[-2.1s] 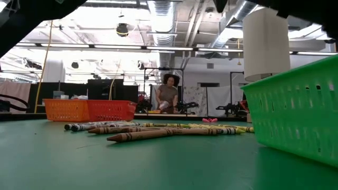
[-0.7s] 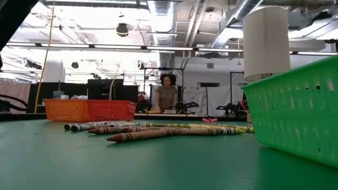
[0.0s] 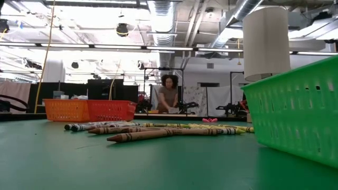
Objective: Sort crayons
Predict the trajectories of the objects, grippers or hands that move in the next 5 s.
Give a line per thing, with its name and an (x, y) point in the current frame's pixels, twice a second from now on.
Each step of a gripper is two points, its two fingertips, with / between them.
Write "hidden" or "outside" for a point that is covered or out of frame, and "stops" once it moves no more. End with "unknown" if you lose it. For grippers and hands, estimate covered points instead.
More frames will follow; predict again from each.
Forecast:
brown crayon: (117, 130) (117, 130) (117, 130) (117, 130) (117, 130) (117, 130) (117, 130) (118, 130) (119, 126) (156, 80) hidden
robot's left gripper: outside (134, 29)/(135, 27) (122, 82)/(123, 82) (133, 84)/(134, 84) (125, 90)/(130, 87) (121, 100)/(127, 100) (116, 125)/(123, 130) (111, 139)/(111, 139) (121, 125)/(122, 125) (157, 74)/(157, 74) (250, 8)/(251, 8)

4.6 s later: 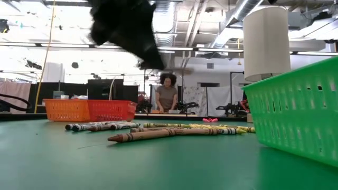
robot's left gripper: (174, 58)/(174, 58) (260, 1)/(261, 0) outside outside outside outside outside outside outside outside outside
robot's right gripper: outside outside (259, 0)/(258, 3) (262, 0)/(261, 3) (263, 2)/(262, 5) (263, 2)/(262, 5) (263, 2)/(262, 5) (263, 2)/(262, 5) (263, 2)/(262, 5) (264, 3)/(263, 6) (266, 5)/(264, 7)

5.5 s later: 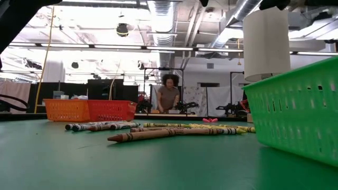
brown crayon: (154, 129) (154, 129) (154, 129) (154, 129) (154, 129) (154, 129) (154, 129) (150, 129) (143, 130) stops
robot's left gripper: outside outside outside (226, 29)/(233, 25) (154, 60)/(155, 58) (136, 84)/(140, 79) (161, 93)/(167, 89) (161, 120)/(168, 118) (161, 133)/(168, 132) (153, 139)/(158, 139) (160, 136)/(160, 136)
robot's right gripper: (265, 5)/(264, 7) (265, 4)/(264, 7) (266, 5)/(265, 8) (270, 9)/(268, 12) (271, 10)/(269, 12) (274, 12)/(272, 15) (273, 12)/(272, 14) (272, 11)/(270, 13) stops

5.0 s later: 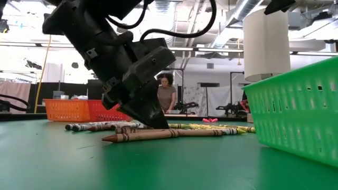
brown crayon: (142, 130) (181, 86) (227, 34) hidden hidden hidden hidden hidden hidden hidden hidden
robot's left gripper: (160, 136)/(160, 136) (200, 94)/(201, 94) (261, 8)/(261, 8) outside outside outside outside outside outside outside outside

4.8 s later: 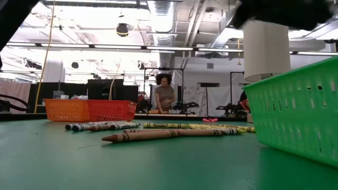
brown crayon: (154, 132) (154, 132) (154, 132) (154, 132) (154, 132) (154, 132) (155, 131) (157, 129) (187, 82) (246, 11) (246, 1)
brown crayon: (141, 136) (141, 136) (141, 136) (141, 136) (141, 136) (141, 136) (144, 137) (152, 139) (154, 140) (149, 139) (146, 138)
robot's left gripper: (314, 16)/(324, 9) (193, 20)/(193, 19) (160, 61)/(160, 61) (150, 93)/(152, 90) (150, 124)/(155, 123) (142, 130)/(144, 132) (136, 147)/(137, 148) (143, 128)/(143, 128) (187, 75)/(187, 75) (239, 12)/(239, 12) outside

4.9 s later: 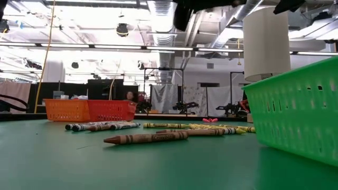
robot's left gripper: outside outside outside outside outside outside outside outside outside (165, 53)/(170, 50) (157, 104)/(177, 99)

